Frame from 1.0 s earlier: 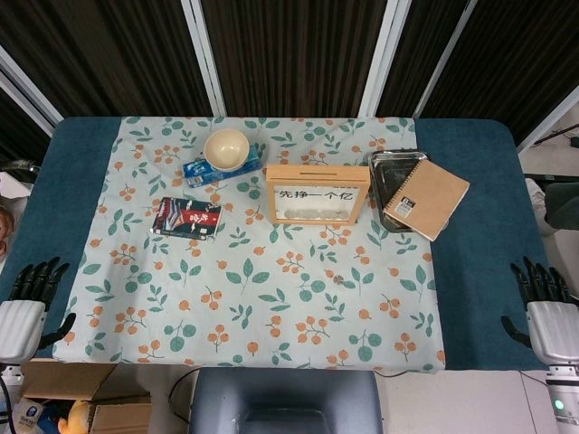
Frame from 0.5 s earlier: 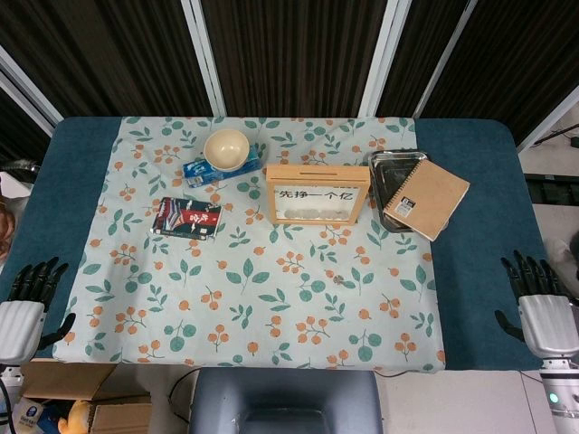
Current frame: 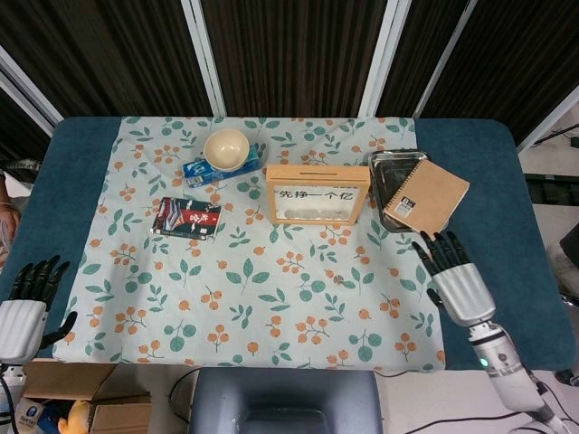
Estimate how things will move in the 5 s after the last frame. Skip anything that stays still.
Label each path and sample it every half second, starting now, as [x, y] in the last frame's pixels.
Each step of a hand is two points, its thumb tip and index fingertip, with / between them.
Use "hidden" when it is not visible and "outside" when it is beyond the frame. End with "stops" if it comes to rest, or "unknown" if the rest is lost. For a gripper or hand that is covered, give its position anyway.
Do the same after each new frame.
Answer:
left robot hand: [75, 313]/[69, 263] [71, 315]/[63, 264] [69, 315]/[61, 264] [68, 314]/[61, 264] [67, 314]/[60, 264] [66, 314]/[59, 264] stops
right robot hand: [429, 291]/[413, 243] [371, 299]/[348, 252] [355, 297]/[337, 257] [346, 295]/[337, 270] [345, 291]/[337, 273] [344, 290]/[336, 274] [343, 288]/[336, 275] [342, 285]/[337, 276] stops

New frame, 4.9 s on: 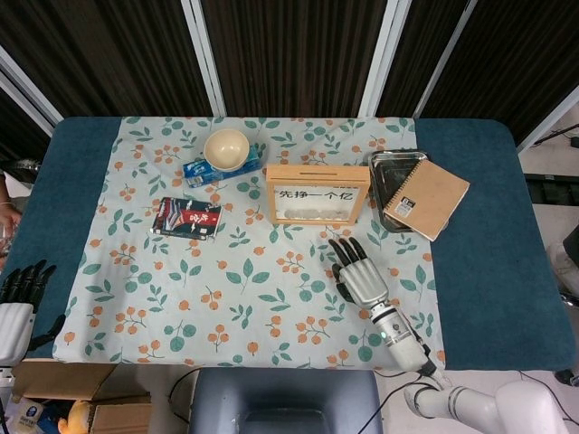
small silver coin: [338, 282] [339, 279] [340, 277] [342, 264] [344, 216] [332, 176] [313, 167] [313, 169] [316, 171] hidden hidden
right robot hand: [338, 285]/[337, 279] [338, 282]/[338, 277] [339, 279]/[340, 274] [341, 267]/[343, 262] [343, 219]/[344, 213] [330, 180]/[332, 174] [311, 170]/[313, 164] [311, 172]/[313, 167] [314, 173]/[316, 168] [317, 174]/[309, 146] [382, 182]/[376, 128]

